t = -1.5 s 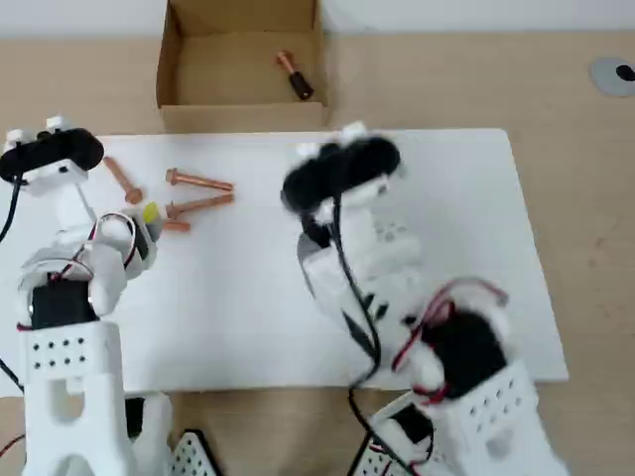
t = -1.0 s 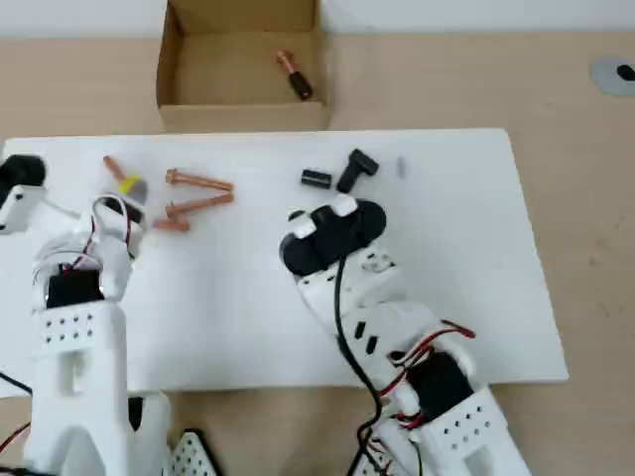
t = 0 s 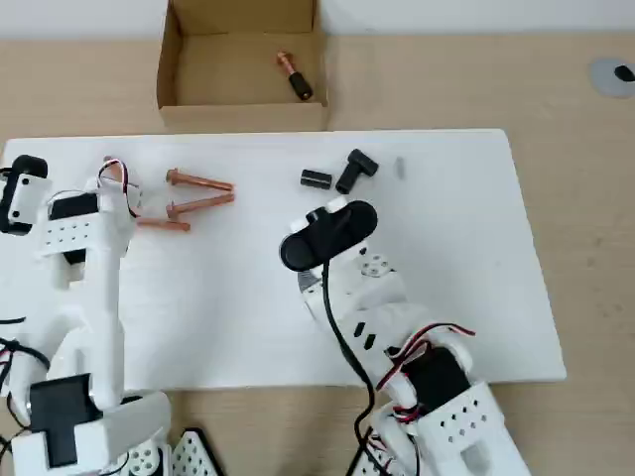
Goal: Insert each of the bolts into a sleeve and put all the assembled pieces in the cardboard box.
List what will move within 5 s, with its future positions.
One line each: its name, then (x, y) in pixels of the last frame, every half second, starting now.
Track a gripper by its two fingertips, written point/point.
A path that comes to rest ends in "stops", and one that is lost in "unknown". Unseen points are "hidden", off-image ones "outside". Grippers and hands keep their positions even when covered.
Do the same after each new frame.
copper bolt: (158, 223) (158, 221) (158, 219) (159, 217) (159, 215) (159, 215) (160, 217) (157, 227) (155, 226) (144, 208) (115, 203)
black sleeve: hidden hidden hidden hidden hidden hidden hidden hidden hidden (320, 223) (272, 245)
left gripper: (123, 203)/(117, 233) (126, 217)/(127, 226) (128, 232)/(137, 220) (127, 240)/(142, 213) (116, 225)/(132, 205) (119, 217)/(134, 202) (128, 224)/(137, 207) (132, 232)/(140, 217) (130, 226)/(138, 212) (130, 181)/(128, 181) (111, 171)/(93, 182)
right gripper: (301, 241)/(316, 232) (301, 241)/(316, 232) (301, 242)/(316, 233) (301, 242)/(316, 233) (301, 242)/(316, 233) (301, 242)/(316, 233) (301, 242)/(316, 233) (301, 242)/(316, 233) (303, 239)/(319, 230) (312, 230)/(329, 220) (263, 252)/(281, 236)

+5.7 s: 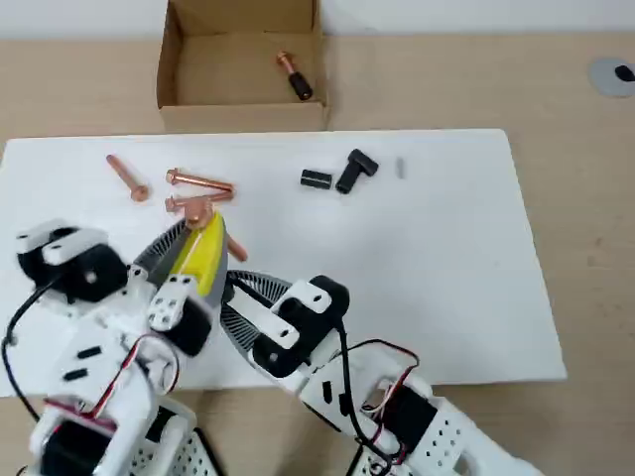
copper bolt: (217, 231) (179, 268) (195, 266) (205, 265) (211, 265) (204, 253) (194, 242) (189, 239) (188, 242) (187, 245) (191, 249)
left gripper: (214, 212)/(190, 216) (183, 250)/(153, 251) (200, 246)/(170, 247) (211, 245)/(183, 244) (219, 246)/(192, 242) (211, 235)/(184, 231) (199, 224)/(172, 222) (192, 220)/(165, 221) (190, 222)/(163, 224) (189, 224)/(161, 228) (193, 227)/(165, 231)

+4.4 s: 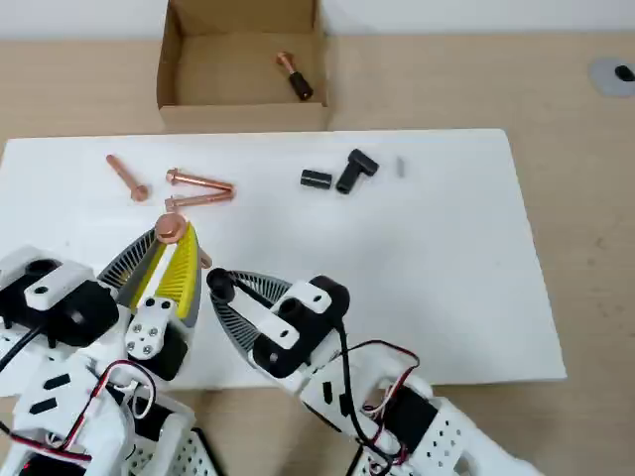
copper bolt: (187, 244) (190, 248) (194, 252) (198, 255) (204, 258) (213, 270) (219, 289) (228, 295) (259, 253) hidden hidden
black sleeve: (221, 286) (221, 286) (221, 286) (222, 286) (223, 287) (223, 289) (220, 298) (231, 305) (260, 260) hidden hidden
left gripper: (189, 223)/(161, 227) (192, 227)/(164, 230) (196, 230)/(168, 233) (201, 233)/(172, 235) (209, 237)/(181, 239) (220, 253)/(194, 252) (236, 280)/(202, 275) (248, 304)/(202, 280) (185, 279)/(127, 272) (174, 251)/(125, 245) (163, 222)/(124, 219)
right gripper: (211, 294)/(230, 271) (211, 294)/(230, 271) (211, 294)/(230, 271) (212, 294)/(231, 271) (213, 296)/(232, 272) (213, 296)/(233, 273) (213, 301)/(233, 279) (220, 304)/(239, 281) (246, 260)/(271, 241) (246, 181)/(268, 168) (247, 103)/(265, 95)

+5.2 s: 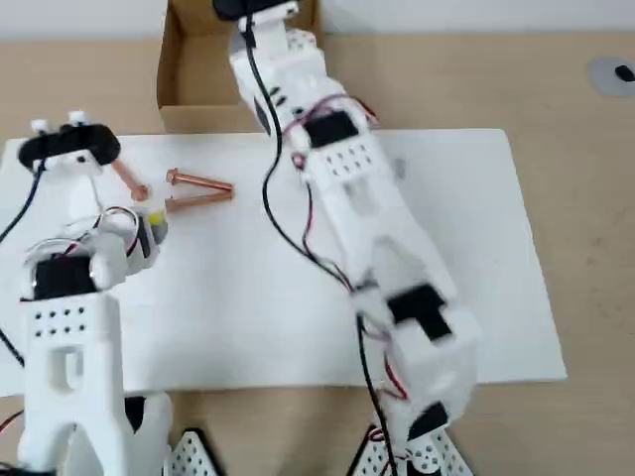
black sleeve: hidden hidden (316, 178) (316, 178) (316, 178) hidden hidden (316, 178) hidden hidden (321, 156)
left gripper: (159, 211)/(123, 208) (160, 216)/(125, 212) (162, 220)/(127, 215) (162, 226)/(128, 221) (162, 232)/(129, 227) (138, 241)/(132, 223) (114, 250)/(135, 219) (135, 219)/(153, 190) (125, 196)/(146, 177) stops
right gripper: (247, 71)/(264, 65) (266, 84)/(282, 80) (285, 96)/(301, 94) (283, 98)/(306, 95) (282, 100)/(311, 96) (293, 159)/(320, 149) (304, 218)/(329, 203) (325, 203)/(342, 180) (314, 192)/(330, 167) (319, 187)/(330, 159) (334, 178)/(339, 148)

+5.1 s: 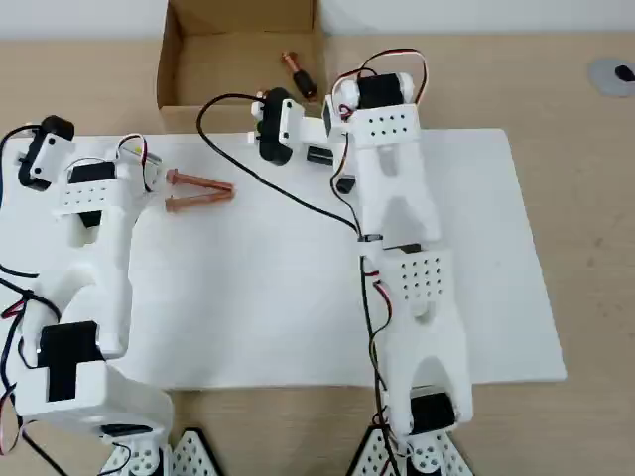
left gripper: (125, 196)/(146, 177) (125, 196)/(146, 177) (125, 196)/(146, 177) (125, 197)/(146, 177) (126, 197)/(147, 178) (126, 197)/(147, 178) (126, 197)/(147, 178) (125, 197)/(148, 180) (115, 191)/(141, 180) (100, 185)/(122, 175) (101, 189)/(123, 183)
right gripper: (337, 177)/(340, 146) (332, 174)/(335, 145) (328, 174)/(332, 146) (325, 173)/(329, 147) (323, 172)/(328, 148) (320, 172)/(325, 152) (316, 165)/(322, 148) (320, 149)/(329, 134) (329, 146)/(343, 134) (331, 165)/(345, 152) (331, 165)/(345, 152)

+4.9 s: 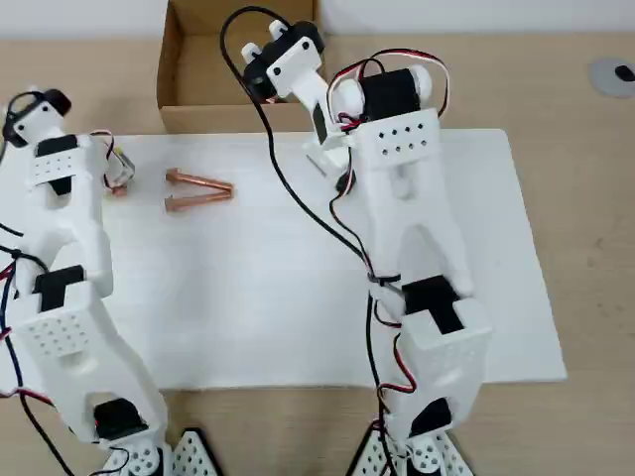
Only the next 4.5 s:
copper bolt: (111, 173) (111, 173) (119, 181) (98, 157) (89, 169) (153, 291) (150, 302) stops
left gripper: (100, 189)/(123, 183) (104, 188)/(125, 181) (116, 197)/(131, 192) (92, 170)/(107, 164) (78, 176)/(89, 178) (130, 294)/(124, 290) (139, 282)/(124, 299) (163, 252)/(147, 263) (125, 297)/(134, 277) (121, 313)/(130, 292)

